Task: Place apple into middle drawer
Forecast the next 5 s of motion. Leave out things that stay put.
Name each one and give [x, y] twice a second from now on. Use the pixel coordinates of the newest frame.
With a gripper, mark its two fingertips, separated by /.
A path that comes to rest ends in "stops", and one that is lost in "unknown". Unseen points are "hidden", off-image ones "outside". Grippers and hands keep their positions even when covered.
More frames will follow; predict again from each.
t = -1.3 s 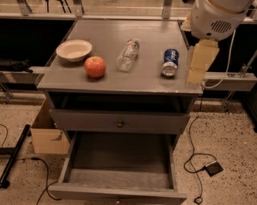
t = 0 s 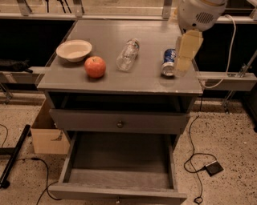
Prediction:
robot gripper with yellow fingers: [169, 20]/[179, 75] [159, 15]/[169, 65] [149, 11]/[159, 59] [136, 8]/[151, 57] [134, 6]/[151, 55] [129, 3]/[151, 51] [119, 2]/[147, 48] [110, 1]/[144, 45] [95, 7]/[138, 46] [83, 18]/[133, 49] [80, 31]/[132, 56]

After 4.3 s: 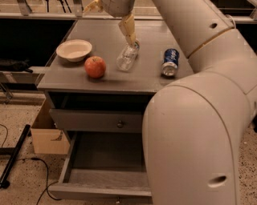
robot gripper with yellow fingers: [83, 14]/[133, 47] [81, 27]/[132, 54] [79, 40]/[131, 61] [80, 48]/[129, 69] [79, 48]/[127, 68] [73, 50]/[122, 67] [68, 54]/[116, 71] [69, 59]/[115, 76] [74, 63]/[109, 77] [80, 67]/[103, 78] [81, 67]/[102, 78]

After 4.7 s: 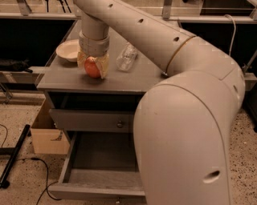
red apple: [95, 67] [95, 67] [96, 68] [97, 69] [101, 76] [107, 87] [112, 98] [121, 111] [127, 119] [132, 125] [138, 135]
robot gripper with yellow fingers: [80, 67]/[102, 78] [81, 68]/[102, 78] [82, 69]/[104, 79] [83, 70]/[106, 80] [87, 78]/[110, 88] [92, 88]/[116, 99] [97, 99]/[121, 111] [106, 111]/[130, 124] [112, 118]/[135, 132] [117, 124]/[141, 138] [123, 133]/[146, 149]

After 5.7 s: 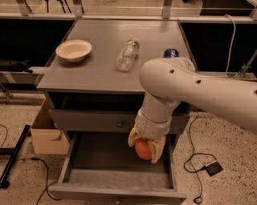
red apple: [146, 149] [142, 153] [141, 155] [143, 160] [142, 165] [140, 169] [141, 175] [136, 171] stops
robot gripper with yellow fingers: [131, 146]/[154, 163] [128, 151]/[149, 165] [128, 153]/[148, 167] [129, 158]/[150, 172] [129, 162]/[149, 177] [128, 166]/[148, 182] [129, 171]/[147, 186] [125, 168]/[143, 182] [124, 168]/[142, 181] [124, 169]/[142, 184] [124, 169]/[141, 185]

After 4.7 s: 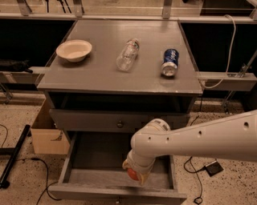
red apple: [135, 173] [135, 173] [135, 173] [131, 179] [128, 175] [126, 169] [124, 170] [124, 171] [124, 172] [125, 174] [125, 175]
robot gripper with yellow fingers: [124, 169]/[142, 185] [124, 169]/[141, 185] [124, 169]/[140, 184] [121, 174]/[137, 190] [118, 170]/[133, 185] [116, 165]/[131, 179] [115, 166]/[130, 180] [115, 167]/[129, 180] [115, 168]/[129, 182] [115, 170]/[129, 183] [116, 171]/[130, 185]

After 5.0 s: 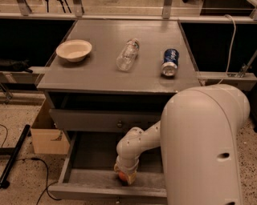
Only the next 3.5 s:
robot gripper with yellow fingers: [116, 171]/[130, 185] [114, 172]/[128, 185] [113, 173]/[127, 185] [110, 169]/[129, 185] [107, 166]/[132, 185] [106, 163]/[134, 186] [106, 163]/[134, 186] [108, 161]/[138, 187]

